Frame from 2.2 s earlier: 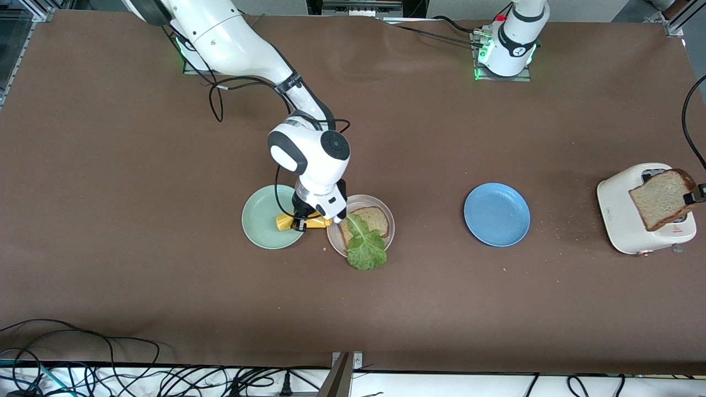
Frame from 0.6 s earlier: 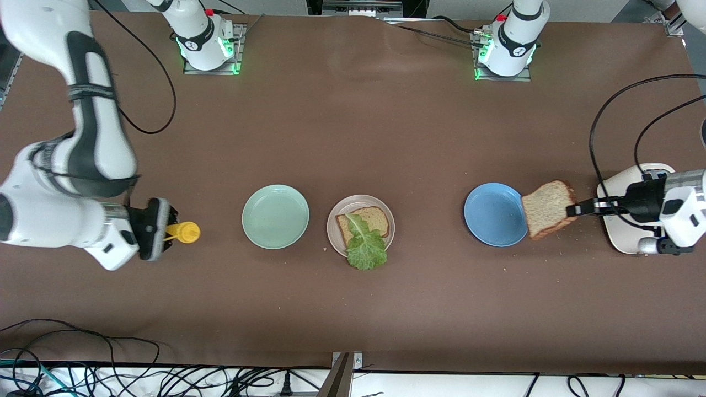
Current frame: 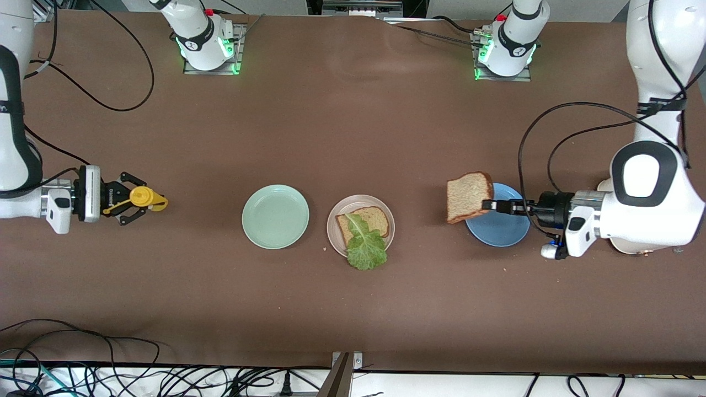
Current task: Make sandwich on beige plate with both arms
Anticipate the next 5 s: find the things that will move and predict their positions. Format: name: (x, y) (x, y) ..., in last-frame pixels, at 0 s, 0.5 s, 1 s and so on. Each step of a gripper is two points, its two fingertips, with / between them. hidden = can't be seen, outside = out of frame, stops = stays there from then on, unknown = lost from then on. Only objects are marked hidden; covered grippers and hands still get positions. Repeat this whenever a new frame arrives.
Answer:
yellow mustard bottle: (148, 198) (161, 189) (170, 191) stops
slice of bread: (469, 197) (398, 206) (375, 216) (365, 218) (355, 220) (351, 222) (354, 224) stops
robot's left gripper: (483, 203)/(484, 203) (414, 211)/(415, 211) (393, 219)/(394, 218) (379, 223)/(380, 222) (369, 223)/(370, 222) (364, 221)/(365, 220) (368, 225)/(372, 224) (380, 235)/(395, 232) (403, 244)/(422, 241) (467, 245)/(489, 243) (523, 224)/(551, 225)
robot's right gripper: (164, 202)/(164, 197) (177, 191)/(177, 187) (186, 193)/(186, 189) (184, 196)/(184, 193) (182, 204)/(182, 187) (169, 208)/(170, 187) (135, 209)/(137, 186) (82, 215)/(86, 188) (49, 208)/(67, 184) (26, 191)/(61, 179) (47, 176)/(87, 180)

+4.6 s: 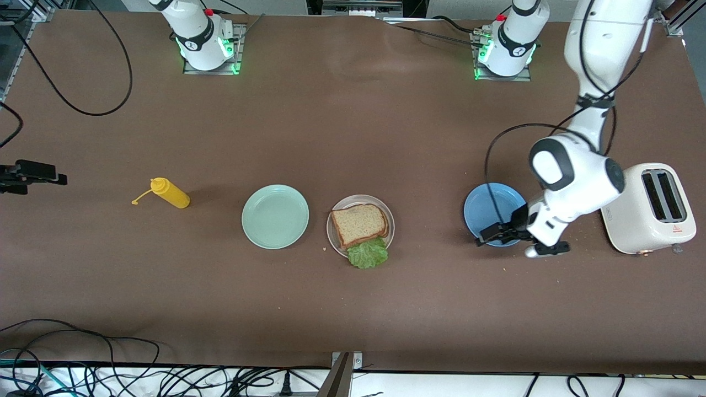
robot's left gripper: (477, 243)/(499, 241) (530, 221)/(559, 222) (572, 187)/(608, 192) (606, 165)/(645, 168) (611, 155)/(655, 161) (605, 140)/(650, 148) (610, 142)/(657, 151) (606, 143)/(653, 153) (602, 144)/(648, 154) stops
robot's right gripper: (28, 189)/(64, 180) (49, 175)/(89, 180) (49, 173)/(89, 178) (54, 169)/(93, 179) (56, 168)/(95, 177) (68, 160)/(106, 168) (70, 159)/(110, 166) stops

